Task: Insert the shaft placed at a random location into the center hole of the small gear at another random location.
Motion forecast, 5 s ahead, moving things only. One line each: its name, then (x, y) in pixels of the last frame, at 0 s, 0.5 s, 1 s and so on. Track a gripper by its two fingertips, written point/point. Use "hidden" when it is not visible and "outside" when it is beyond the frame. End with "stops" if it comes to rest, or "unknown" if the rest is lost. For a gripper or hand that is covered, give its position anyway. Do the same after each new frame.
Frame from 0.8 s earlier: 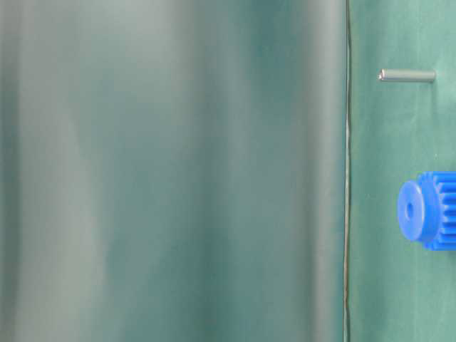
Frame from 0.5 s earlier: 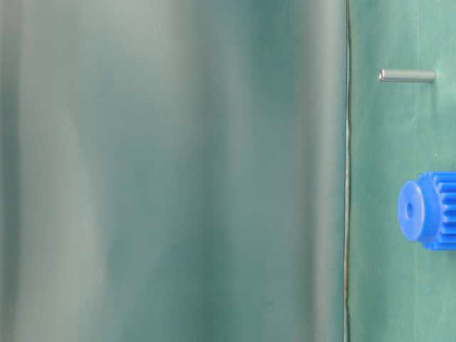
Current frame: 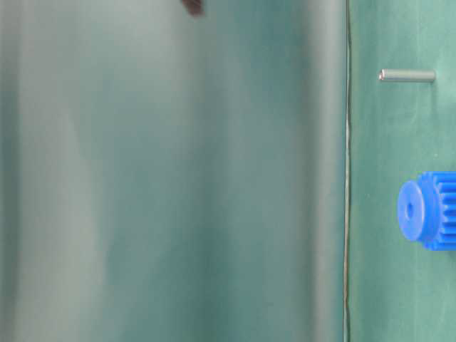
silver metal shaft: (407, 76) (407, 76) (402, 77) (397, 78) (354, 80) (349, 108) (345, 147) (352, 188) (362, 213) (381, 211) (406, 210)
black robot gripper: outside (346, 66)/(328, 63) (356, 75)/(343, 71) (367, 83)/(358, 79) (333, 90)/(328, 86) (328, 118)/(323, 114) (323, 157)/(318, 153) (328, 200)/(323, 195) (337, 226)/(332, 220) (356, 225)/(351, 219) (381, 224)/(375, 218)

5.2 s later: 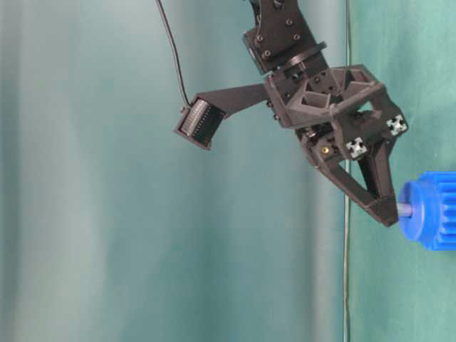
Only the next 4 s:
silver metal shaft: (416, 210) (423, 210) (427, 211) stops
black robot gripper: (391, 223)/(385, 217) (398, 222)/(392, 217) (403, 223)/(397, 217) (405, 223)/(395, 216) (396, 210)/(382, 203) (384, 194)/(367, 187) (372, 179)/(352, 170) (366, 156)/(345, 149) (365, 150)/(344, 145)

